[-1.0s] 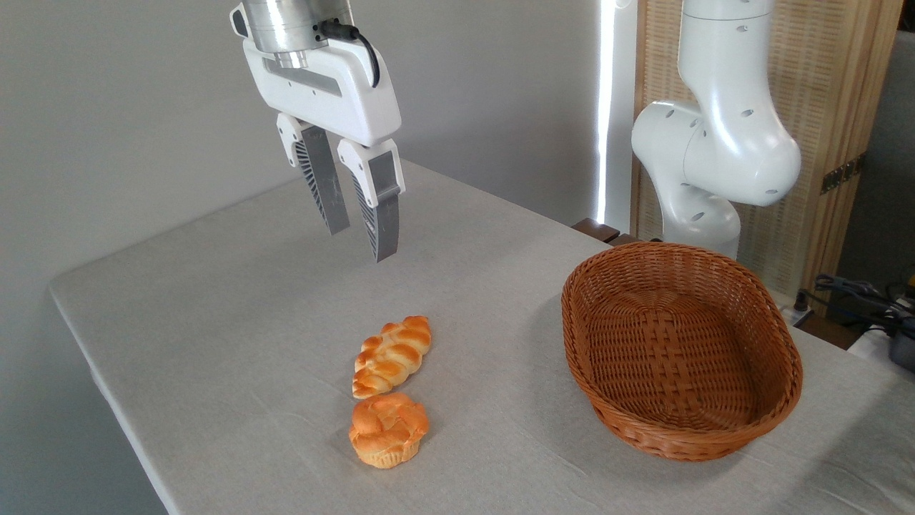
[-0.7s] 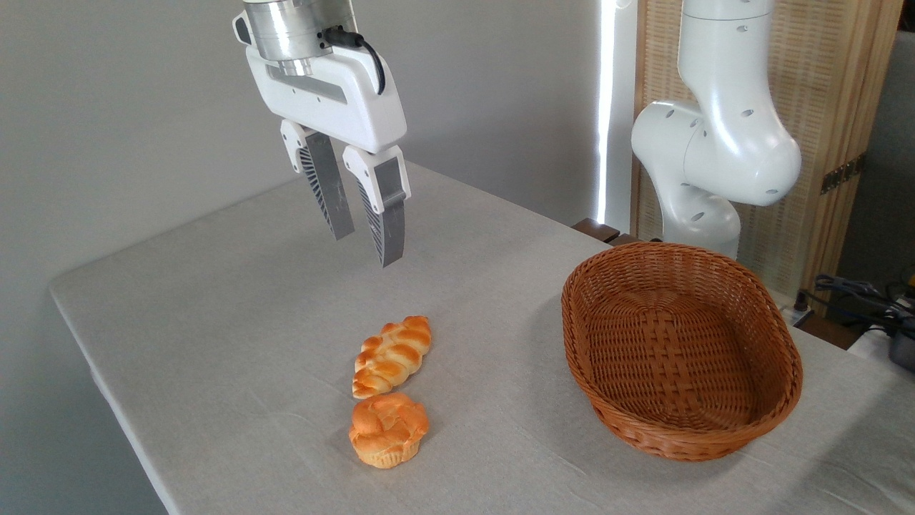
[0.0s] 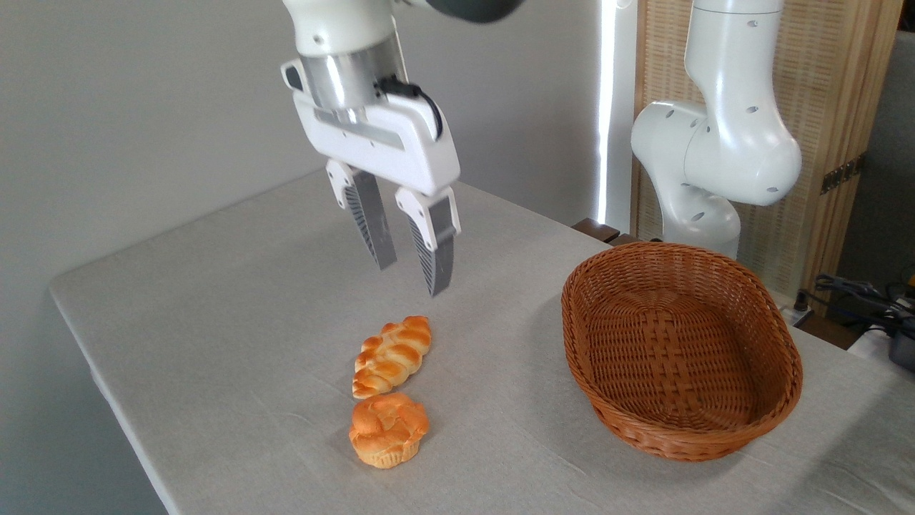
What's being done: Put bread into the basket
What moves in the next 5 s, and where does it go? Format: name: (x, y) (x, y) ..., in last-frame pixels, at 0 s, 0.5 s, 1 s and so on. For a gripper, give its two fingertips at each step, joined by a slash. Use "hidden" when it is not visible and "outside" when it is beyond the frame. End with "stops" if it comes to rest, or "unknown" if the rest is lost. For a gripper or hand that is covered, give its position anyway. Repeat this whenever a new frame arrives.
braided bread loaf: (392, 356) (392, 356) (392, 356) (391, 356) (391, 357) (397, 348) (439, 309) (552, 306) (648, 319) (692, 338) (667, 342)
robot gripper: (387, 266)/(440, 292) (370, 320)/(426, 351) (367, 339)/(423, 366) (367, 346)/(420, 371) (373, 349)/(411, 369) (383, 340)/(407, 356) (425, 300)/(447, 314) (540, 300)/(557, 313) (636, 314)/(652, 328) (683, 333)/(698, 349) (661, 320)/(694, 359)

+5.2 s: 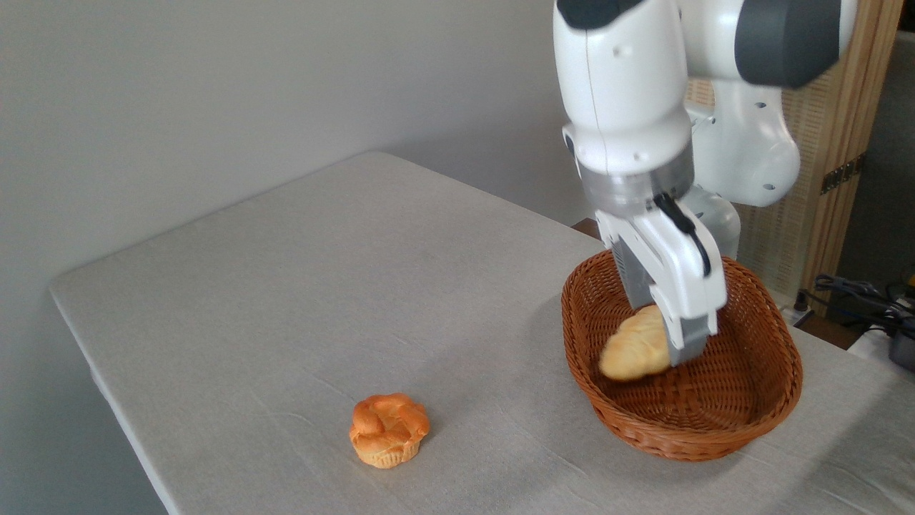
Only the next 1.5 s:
robot gripper: (643, 305)/(688, 359) (545, 277)/(590, 324) (447, 249)/(491, 289) (349, 222)/(393, 253)

